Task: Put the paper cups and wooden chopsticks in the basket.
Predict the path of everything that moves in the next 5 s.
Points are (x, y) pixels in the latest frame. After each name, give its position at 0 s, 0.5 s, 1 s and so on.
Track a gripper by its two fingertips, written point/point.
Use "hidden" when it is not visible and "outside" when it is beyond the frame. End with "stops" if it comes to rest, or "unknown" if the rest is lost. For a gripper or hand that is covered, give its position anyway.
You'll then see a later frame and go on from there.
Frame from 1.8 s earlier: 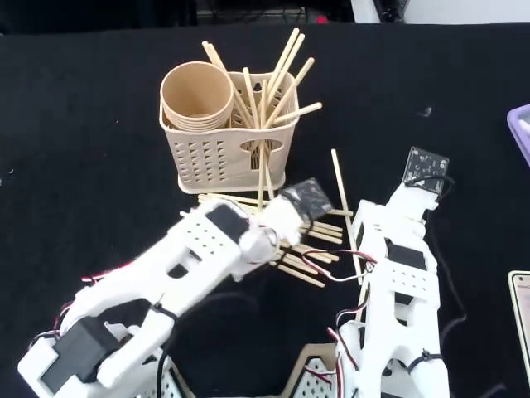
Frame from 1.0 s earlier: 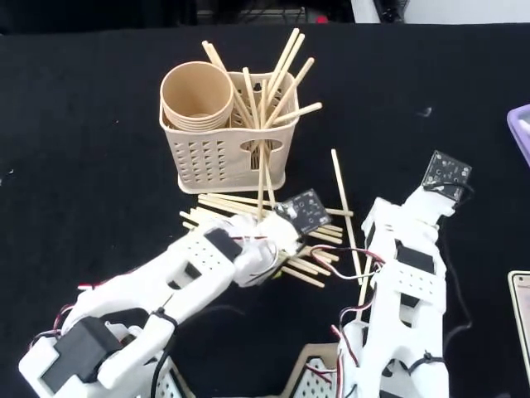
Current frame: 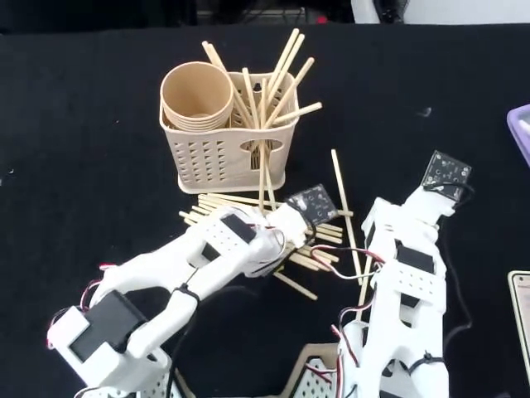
wooden chopstick: (250, 260) (250, 260) (249, 261) (247, 266) (245, 267) (240, 270) (236, 241) (217, 144) (238, 75) (261, 56) (257, 79)
wooden chopstick: (248, 247) (245, 251) (239, 257) (226, 271) (227, 276) (232, 275) (232, 245) (214, 149) (237, 79) (263, 60) (260, 83)
left gripper: (259, 245)/(277, 269) (258, 249)/(272, 271) (255, 252)/(268, 274) (250, 256)/(262, 278) (251, 258)/(262, 280) (253, 265)/(258, 274) (242, 234)/(249, 241) (217, 129)/(230, 129) (232, 41)/(249, 40) (259, 3)/(272, 3) (254, 20)/(267, 22)

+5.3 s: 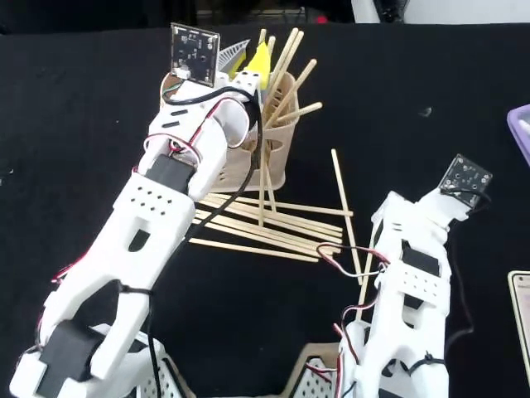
wooden chopstick: (271, 213) (271, 213) (270, 214) (270, 214) (265, 231) (257, 258) (253, 276) (255, 279) (266, 289) (276, 283) (275, 285)
wooden chopstick: (270, 216) (270, 216) (270, 217) (269, 218) (263, 234) (252, 261) (246, 279) (246, 283) (262, 292) (275, 287) (274, 288)
wooden chopstick: (270, 221) (270, 221) (270, 222) (270, 222) (264, 238) (254, 264) (247, 281) (244, 284) (251, 293) (269, 293) (271, 293)
wooden chopstick: (267, 231) (267, 231) (267, 231) (267, 231) (262, 245) (252, 268) (245, 283) (240, 286) (244, 293) stops
wooden chopstick: (261, 234) (261, 234) (261, 234) (261, 234) (254, 246) (243, 268) (237, 282) (238, 288) (236, 295) stops
wooden chopstick: (257, 237) (257, 237) (257, 237) (257, 237) (253, 250) (247, 270) (243, 285) (243, 291) (252, 303) (256, 310) (256, 313)
wooden chopstick: (243, 248) (243, 248) (243, 247) (243, 247) (243, 257) (243, 275) (242, 288) (240, 293) (245, 301) (246, 306) (247, 323)
wooden chopstick: (263, 153) (263, 153) (263, 153) (263, 153) (261, 160) (260, 173) (258, 182) (258, 184) (252, 207) stops
wooden chopstick: (277, 113) (277, 113) (277, 113) (277, 113) (277, 118) (276, 127) (275, 133) stops
left gripper: (250, 40)/(264, 42) (191, 70)/(210, 69) (154, 125)/(172, 123) (122, 187)/(137, 184) (109, 211)/(123, 208) stops
right gripper: (408, 216)/(421, 223) (407, 216)/(421, 222) (363, 229)/(378, 222) (309, 245)/(324, 222) (285, 263)/(298, 236) (281, 282)/(291, 260) (279, 295)/(286, 278) (280, 302)/(285, 287) (299, 306)/(303, 292) (302, 301)/(307, 282) (270, 293)/(277, 275)

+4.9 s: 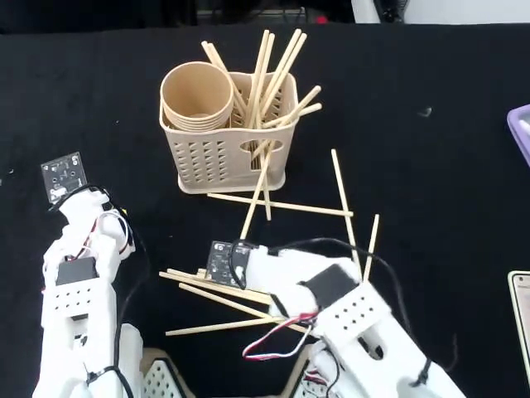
wooden chopstick: (276, 284) (274, 287) (278, 282) (277, 212) (284, 95) (263, 51) (259, 76) (259, 104) stops
wooden chopstick: (274, 288) (272, 290) (272, 284) (273, 214) (281, 99) (261, 56) (254, 97) (251, 146) stops
right gripper: (270, 293)/(278, 274) (269, 294)/(274, 281) (281, 290)/(285, 280) (281, 224)/(290, 215) (276, 101)/(295, 95) (254, 44)/(272, 41) (252, 52)/(275, 47) (258, 94)/(287, 84) (264, 180)/(284, 168) (265, 226)/(282, 212) (258, 221)/(279, 209)

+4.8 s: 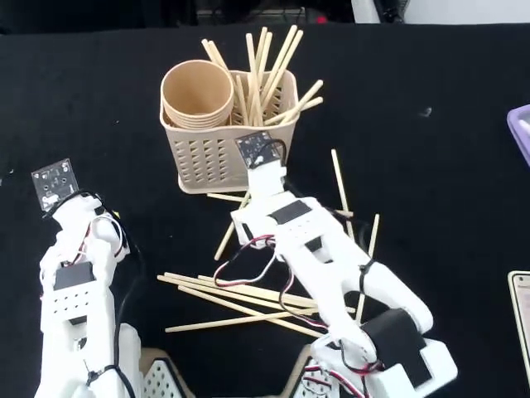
wooden chopstick: (280, 205) (280, 205) (280, 205) (280, 205) (280, 205) (280, 205) (280, 206) (309, 211) (338, 216) (379, 185) (416, 140)
right gripper: (259, 216)/(280, 204) (257, 228)/(277, 216) (284, 226)/(303, 212) (312, 224)/(328, 208) (317, 223)/(327, 204) (316, 219)/(321, 206) (318, 216)/(320, 208) (337, 221)/(340, 214) (357, 226)/(359, 219) (395, 198)/(400, 192) (415, 145)/(425, 144)

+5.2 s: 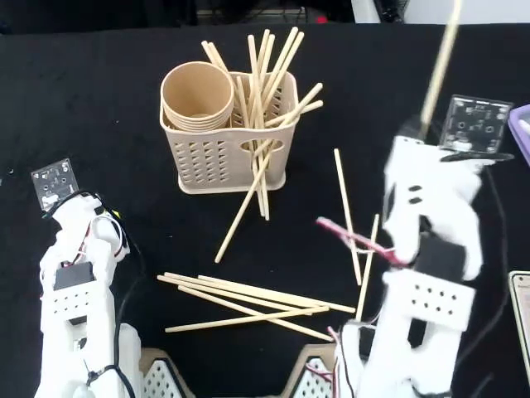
wooden chopstick: (426, 120) (310, 76) (260, 72) (241, 72) (242, 74) (240, 71) (240, 79) (241, 83) stops
wooden chopstick: (348, 217) (348, 217) (348, 217) (348, 217) (348, 217) (348, 217) (348, 217) (348, 217) (348, 217) (348, 217) (354, 193)
right gripper: (418, 119)/(431, 121) (301, 70)/(318, 66) (252, 66)/(266, 63) (234, 70)/(246, 67) (237, 78)/(248, 76) (238, 81)/(254, 77) (239, 85)/(260, 78) (285, 113)/(307, 106) (336, 180)/(358, 174) (339, 184)/(357, 179) (344, 167)/(358, 164)

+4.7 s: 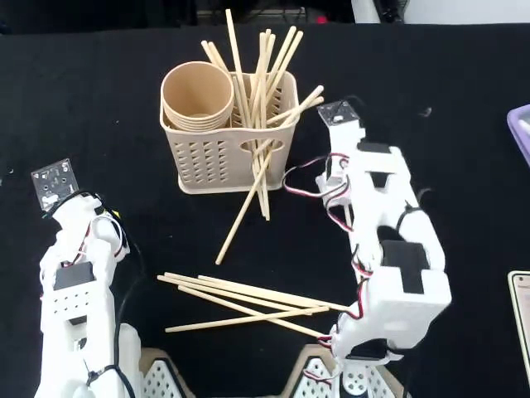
wooden chopstick: (263, 102) (263, 102) (263, 102) (263, 102) (263, 102) (265, 126) (267, 158) stops
wooden chopstick: (241, 84) (241, 84) (241, 84) (241, 84) (241, 84) (241, 89) (244, 105) (253, 151) stops
wooden chopstick: (348, 217) (358, 177) (336, 113) (280, 55) (281, 45) (276, 74) (254, 110) stops
left gripper: (103, 216)/(117, 213) (103, 216)/(117, 213) (103, 216)/(117, 213) (103, 216)/(117, 213) (103, 216)/(117, 213) (103, 216)/(117, 213) (103, 216)/(117, 213) (103, 216)/(117, 213) (73, 224)/(85, 217) (46, 235)/(57, 227) (40, 236)/(52, 227)
right gripper: (335, 179)/(351, 174) (350, 159)/(362, 157) (330, 112)/(342, 108) (274, 52)/(288, 47) (277, 31)/(290, 27) (289, 30)/(308, 25) (284, 55)/(310, 46) (273, 162)/(296, 149) (242, 272)/(256, 248) (241, 319)/(248, 284) (245, 317)/(250, 291)

